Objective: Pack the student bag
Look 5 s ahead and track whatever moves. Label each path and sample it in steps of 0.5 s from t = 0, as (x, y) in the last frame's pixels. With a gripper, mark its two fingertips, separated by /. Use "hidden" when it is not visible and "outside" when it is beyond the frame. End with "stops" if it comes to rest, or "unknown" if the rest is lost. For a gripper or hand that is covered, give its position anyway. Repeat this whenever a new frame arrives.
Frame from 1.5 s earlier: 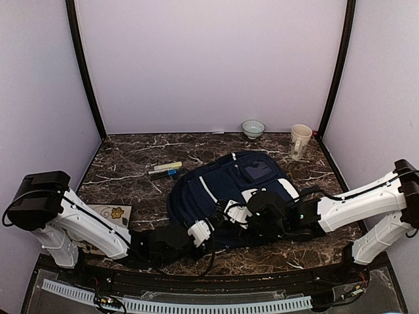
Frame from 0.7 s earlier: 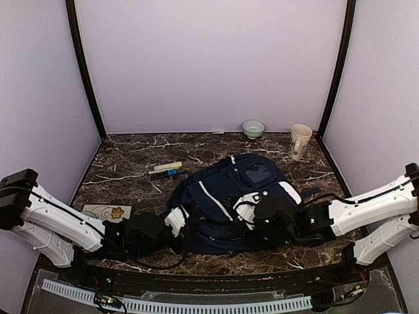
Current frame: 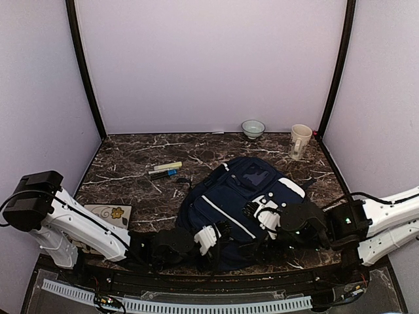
left gripper: (226, 249)/(225, 253) (222, 247)/(220, 251) (218, 245)/(216, 249) (212, 243)/(211, 247) (198, 234)/(197, 238) (193, 230)/(192, 234) (188, 225)/(187, 229) (187, 221)/(186, 225) (188, 218)/(187, 222) (187, 216)/(186, 220) (184, 206)/(180, 213)
right gripper: (240, 247)/(252, 255) (240, 247)/(249, 255) (240, 247)/(246, 255) (239, 247)/(242, 254) (235, 247)/(237, 251) (229, 238)/(231, 242) (223, 230)/(225, 234) (222, 227)/(224, 231) (224, 228)/(226, 232) (225, 229)/(227, 233) (223, 232)/(225, 236)

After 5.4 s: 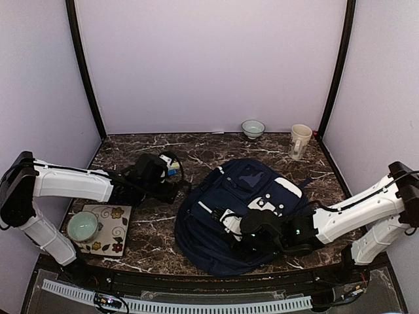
black marker with blue cap: (163, 175) (163, 175) (164, 175) (166, 177) (164, 180) (161, 181) (159, 181) hidden hidden (156, 185) (160, 186)
left gripper: (178, 191)/(172, 202) (174, 178)/(167, 187) (172, 174)/(164, 184) (172, 182)/(164, 191) (172, 190)/(165, 198) (168, 190)/(162, 198) (169, 191)/(163, 199) (174, 189)/(168, 196) (171, 184)/(163, 191) (164, 190)/(158, 196) (163, 196)/(158, 197)

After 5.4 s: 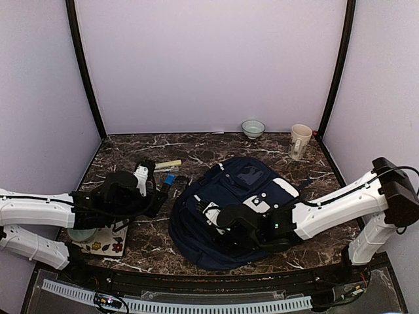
navy backpack: (234, 213) (221, 207) (222, 207) (224, 207) (225, 207) (228, 208) (229, 209) stops
black marker with blue cap: (165, 186) (165, 196) hidden hidden hidden hidden hidden hidden hidden hidden hidden
left gripper: (165, 196)/(159, 194) (164, 203)/(159, 200) (175, 211)/(170, 208) (186, 214)/(182, 212) (196, 217)/(192, 215) (203, 217)/(199, 216) (209, 217)/(206, 219) (212, 214)/(209, 221) (213, 213)/(212, 220) (182, 202)/(176, 218) (156, 181)/(152, 195)
right gripper: (205, 228)/(207, 232) (187, 212)/(189, 216) (193, 210)/(195, 214) (196, 210)/(198, 214) (200, 211)/(201, 214) (204, 213)/(206, 216) (207, 214)/(209, 218) (209, 216)/(211, 219) (210, 218)/(212, 222) (210, 221)/(212, 225) (213, 224)/(215, 228)

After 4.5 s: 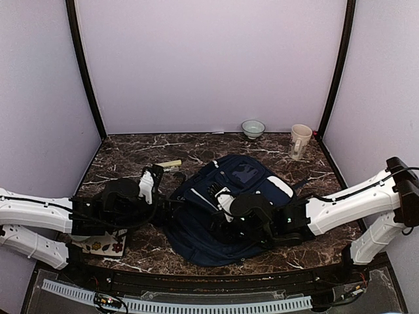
thin white pen: (163, 171) (163, 171) (163, 171) (163, 171) (163, 171) (164, 172) (168, 174) (171, 177) (174, 180) (178, 184) (181, 192)
left gripper: (184, 203)/(177, 219) (155, 183)/(152, 197) (164, 159)/(160, 170) (161, 161)/(156, 169) (163, 167)/(158, 174) (161, 172)/(157, 177) (168, 179)/(164, 184) (174, 187)/(169, 192) (177, 187)/(172, 191) (179, 187)/(174, 190) (179, 199)/(175, 198)
right gripper: (210, 221)/(212, 225) (213, 224)/(215, 228) (217, 224)/(219, 228) (217, 224)/(219, 228) (217, 224)/(219, 228) (217, 224)/(219, 228) (217, 224)/(219, 228) (217, 224)/(219, 228) (217, 224)/(219, 228) (218, 223)/(220, 227) (219, 217)/(221, 221)

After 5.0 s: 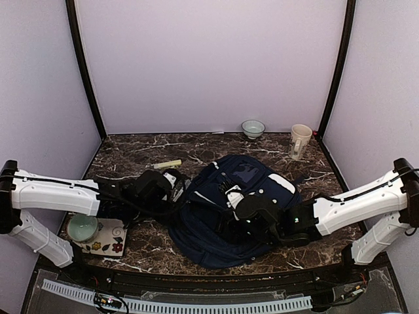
thin white pen: (181, 192) (189, 214) (198, 221) hidden hidden hidden (221, 214) stops
pale yellow highlighter: (168, 164) (168, 164) (168, 164) (168, 164) (168, 164) hidden hidden (168, 164) (168, 164) (168, 166) (180, 185)
left gripper: (179, 199)/(175, 198) (186, 220)/(182, 218) (206, 224)/(202, 222) (223, 216)/(218, 219) (226, 210)/(221, 220) (211, 193)/(206, 205) (186, 170)/(182, 181) (181, 153)/(174, 161) (178, 161)/(171, 168) (171, 167)/(165, 173) (179, 191)/(173, 193)
right gripper: (219, 217)/(221, 220) (221, 210)/(223, 214) (222, 208)/(224, 212) (224, 210)/(226, 214) (226, 211)/(228, 215) (227, 213)/(228, 217) (226, 216)/(228, 220) (226, 218)/(228, 222) (226, 218)/(228, 222) (226, 218)/(228, 222) (224, 215)/(226, 219)

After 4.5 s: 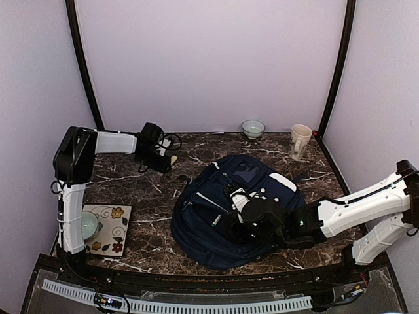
thin white pen: (220, 216) (220, 216) (219, 216) (219, 216) hidden hidden (220, 217) (221, 219) (223, 221) (223, 224) hidden
pale yellow highlighter: (168, 166) (180, 185) (193, 205) (204, 221) (210, 218) hidden (224, 220) (225, 222) (227, 224) (227, 226) hidden
left gripper: (171, 167)/(165, 173) (179, 191)/(173, 193) (187, 215)/(182, 214) (195, 235)/(191, 231) (209, 227)/(204, 223) (221, 216)/(216, 225) (200, 209)/(192, 223) (188, 210)/(181, 222) (193, 213)/(188, 221) (195, 214)/(192, 218) (190, 203)/(186, 208)
right gripper: (226, 218)/(228, 222) (224, 215)/(226, 219) (221, 212)/(223, 216) (219, 209)/(221, 213) (220, 209)/(222, 213) (222, 211)/(224, 215) (226, 219)/(228, 222) (229, 226)/(231, 230) (231, 228)/(233, 232) (232, 231)/(234, 235) (227, 248)/(232, 255)

